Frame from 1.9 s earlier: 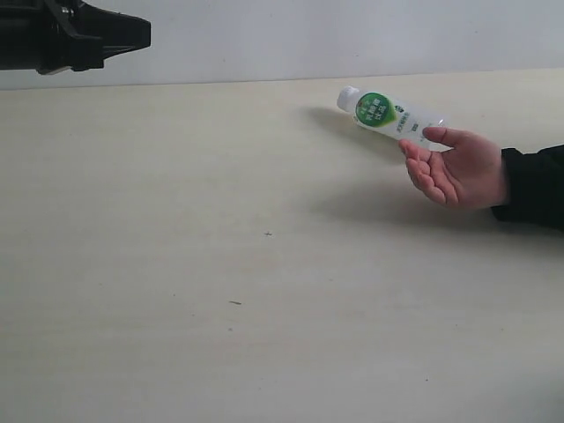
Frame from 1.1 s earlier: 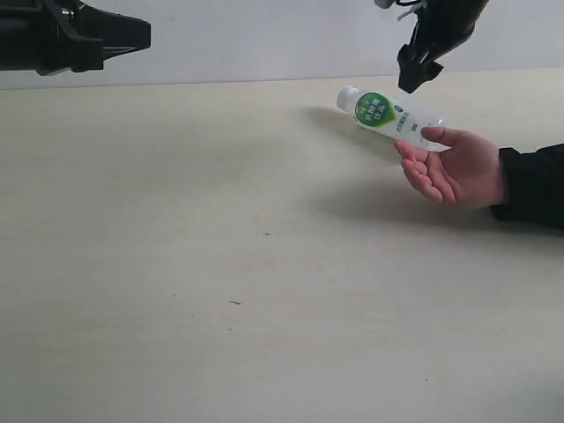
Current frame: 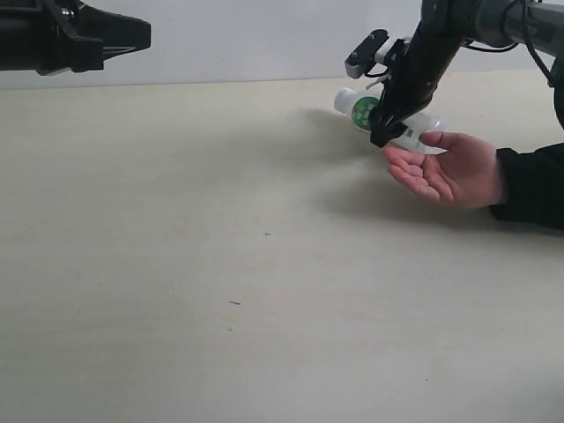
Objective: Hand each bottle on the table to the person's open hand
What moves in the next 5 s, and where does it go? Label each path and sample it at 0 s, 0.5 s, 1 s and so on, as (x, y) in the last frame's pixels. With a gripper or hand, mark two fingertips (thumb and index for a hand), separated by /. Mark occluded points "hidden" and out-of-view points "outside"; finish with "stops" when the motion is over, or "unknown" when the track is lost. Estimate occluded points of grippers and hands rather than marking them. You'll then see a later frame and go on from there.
clear plastic bottle with green label: (389, 119) (393, 83) (414, 36) (465, 6) (476, 65) (459, 123) (447, 155) (447, 156) (447, 159) (444, 159) (561, 104)
person's hand: (421, 137)/(385, 150) (420, 141)/(383, 154) (420, 143)/(382, 155) (420, 139)/(384, 150) (420, 138)/(385, 148) (422, 137)/(388, 146) (427, 136)/(392, 144) (434, 136)/(399, 141) (445, 137)/(401, 142) (455, 137)/(403, 143) (562, 69)/(539, 72)
robot's right gripper: (376, 146)/(402, 118) (377, 132)/(399, 109) (389, 46)/(424, 26) outside (439, 62)/(492, 57) (418, 137)/(468, 137) (415, 163)/(463, 165) (413, 161)/(468, 163) (413, 142)/(475, 144) (452, 44)/(510, 47) outside

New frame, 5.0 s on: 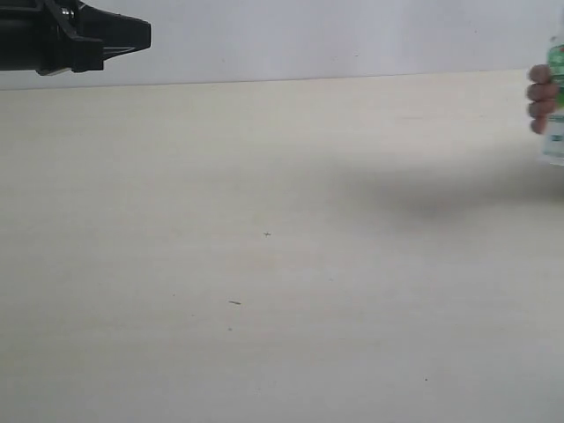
robot's left gripper: (170, 38)/(170, 38) (170, 38)/(170, 38) (170, 38)/(170, 38) (170, 38)/(170, 38) (170, 38)/(170, 38) (167, 38)/(167, 38) (100, 146)/(101, 146) (68, 162)/(68, 163) outside outside outside

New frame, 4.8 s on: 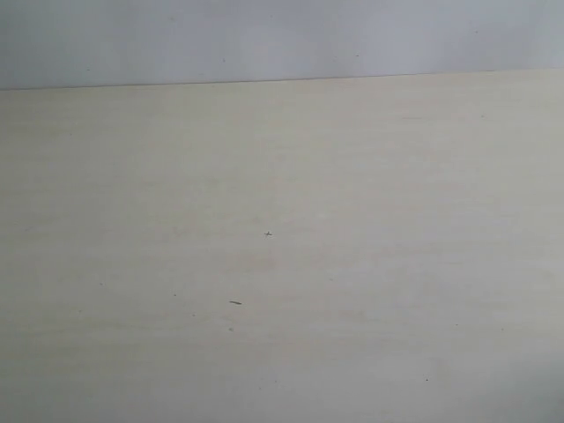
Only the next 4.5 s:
person's hand: outside outside outside outside outside (561, 2)/(548, 13) (469, 78)/(434, 95) outside outside outside

